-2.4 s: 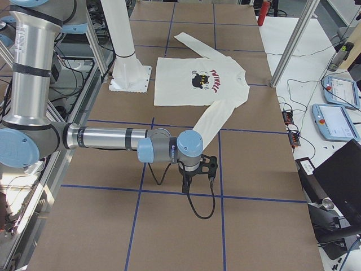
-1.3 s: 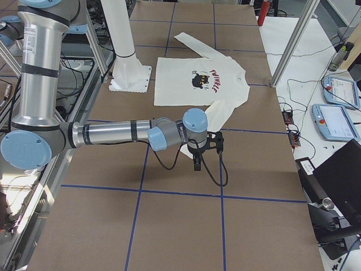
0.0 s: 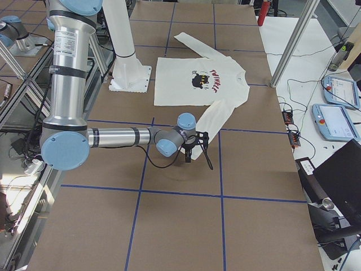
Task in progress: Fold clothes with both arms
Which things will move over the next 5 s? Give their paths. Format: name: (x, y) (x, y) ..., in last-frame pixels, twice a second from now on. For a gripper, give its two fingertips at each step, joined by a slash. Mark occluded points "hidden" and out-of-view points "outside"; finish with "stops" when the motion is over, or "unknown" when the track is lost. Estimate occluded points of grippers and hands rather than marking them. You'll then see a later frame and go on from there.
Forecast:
robot's right gripper: (189, 146)/(189, 160) (189, 149)/(188, 162) (189, 150)/(188, 160) (189, 152)/(189, 154) (191, 144)/(191, 144) (210, 114)/(210, 114) (227, 75)/(227, 75) (227, 53)/(227, 54) (222, 49)/(222, 50) (221, 46)/(221, 46) (219, 41)/(220, 49)

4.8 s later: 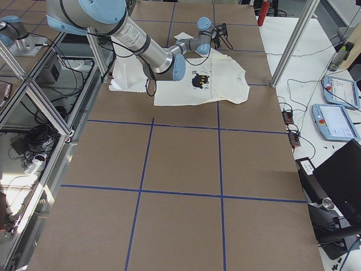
robot's left gripper: outside outside/(211, 2) (208, 9)/(209, 13) (195, 20)/(198, 24) (182, 31)/(186, 34) (178, 31)/(182, 35) (177, 32)/(180, 37) (177, 33)/(180, 37) (177, 34)/(180, 38) stops
robot's right gripper: (219, 43)/(220, 47) (219, 42)/(220, 53) (224, 59)/(224, 69) (220, 86)/(222, 97) (214, 101)/(216, 113) stops

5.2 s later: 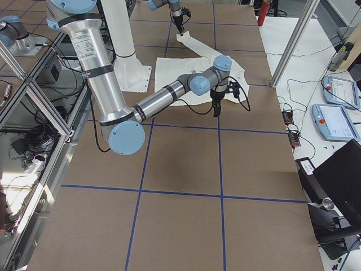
robot's left gripper: (182, 36)/(182, 36) (201, 33)/(202, 33) (215, 38)/(215, 38) (227, 46)/(227, 46) (229, 52)/(229, 52) (224, 73)/(225, 74) (217, 84)/(222, 86) (216, 75)/(220, 78) (209, 57)/(210, 62) (200, 39)/(200, 44) (199, 36)/(198, 41)
robot's right gripper: (213, 104)/(215, 116) (210, 110)/(211, 123) (206, 118)/(207, 132) (205, 120)/(206, 134) (205, 120)/(206, 134) (205, 120)/(206, 134) (206, 119)/(207, 133) (206, 116)/(206, 129) (197, 106)/(197, 118) (178, 98)/(176, 110) (161, 97)/(160, 108)

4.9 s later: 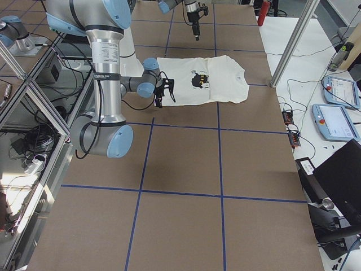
robot's left gripper: (199, 36)/(198, 41) (199, 36)/(198, 40) (199, 35)/(198, 39) (200, 35)/(199, 39) (200, 35)/(199, 40) (188, 42)/(191, 46) (168, 52)/(172, 57) (156, 55)/(160, 61) (156, 57)/(160, 62) stops
robot's right gripper: (163, 97)/(161, 108) (158, 99)/(156, 109) (157, 101)/(156, 109) (156, 104)/(156, 106) (156, 102)/(156, 103) (160, 97)/(160, 97) (163, 93)/(163, 93) (164, 92)/(164, 93) stops

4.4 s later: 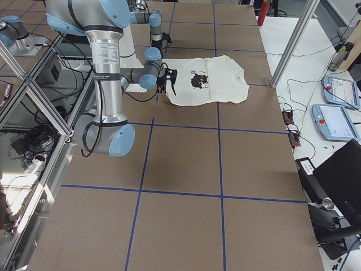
white long-sleeve shirt: (204, 81) (204, 81) (204, 81) (203, 80) (202, 80) (194, 79) (185, 78) (190, 79) (195, 81) (198, 80) (201, 80)
robot's left gripper: (157, 58)/(160, 62) (157, 59)/(159, 62) (157, 60)/(159, 61) (158, 60)/(158, 61) (157, 55)/(157, 55) (155, 48)/(155, 48) (150, 39)/(150, 40) (151, 40)/(151, 40) (165, 42)/(165, 43) (180, 43)/(180, 43) (191, 42)/(191, 43)
robot's right gripper: (165, 92)/(165, 93) (166, 93)/(166, 93) (166, 93)/(166, 93) (166, 93)/(166, 93) (165, 92)/(165, 93) (156, 90)/(156, 91) (139, 84)/(139, 84) (145, 85)/(145, 85) (166, 83)/(166, 83) (186, 87)/(185, 87) (200, 88)/(199, 88)

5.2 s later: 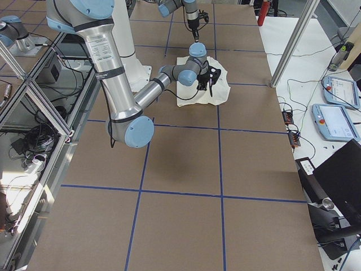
robot's left gripper: (196, 44)/(196, 44) (206, 48)/(206, 48) (209, 50)/(209, 51) (212, 52)/(212, 52) (213, 53)/(213, 53) (213, 53)/(213, 53) (213, 53)/(213, 54) (213, 51)/(215, 55) (212, 48)/(215, 53) stops
robot's right gripper: (205, 90)/(205, 90) (213, 93)/(213, 93) (219, 93)/(219, 93) (221, 93)/(220, 93) (222, 95)/(222, 95) (224, 96)/(223, 96) (223, 95)/(223, 96) (223, 95)/(222, 98) (214, 91)/(209, 102) (192, 96)/(188, 108) (188, 99)/(184, 109)

